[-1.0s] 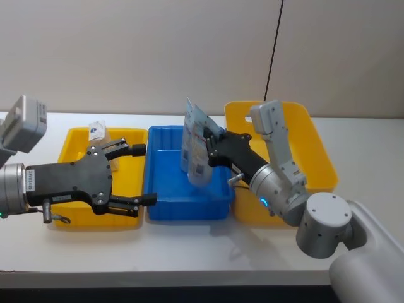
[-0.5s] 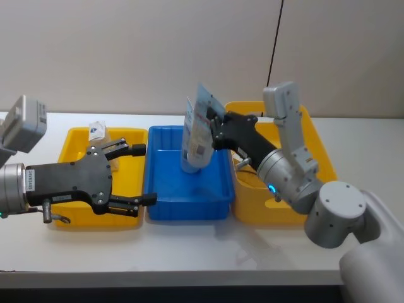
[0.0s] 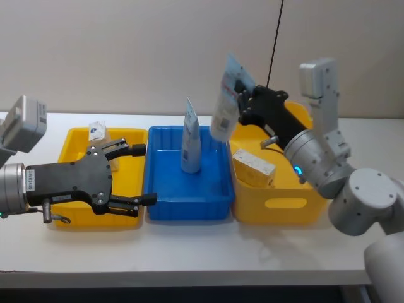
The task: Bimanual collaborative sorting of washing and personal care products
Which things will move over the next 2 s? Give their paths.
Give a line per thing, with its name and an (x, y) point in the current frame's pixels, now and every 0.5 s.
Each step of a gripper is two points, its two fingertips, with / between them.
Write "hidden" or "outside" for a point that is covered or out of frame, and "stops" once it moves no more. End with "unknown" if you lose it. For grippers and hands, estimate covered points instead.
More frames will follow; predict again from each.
light blue and white cleanser tube: (230, 100) (250, 94) (262, 109) (270, 136) (278, 164)
right gripper: (239, 85)/(246, 83) (258, 80)/(264, 78) (260, 81)/(273, 76) (252, 85)/(273, 77) (244, 90)/(274, 78)

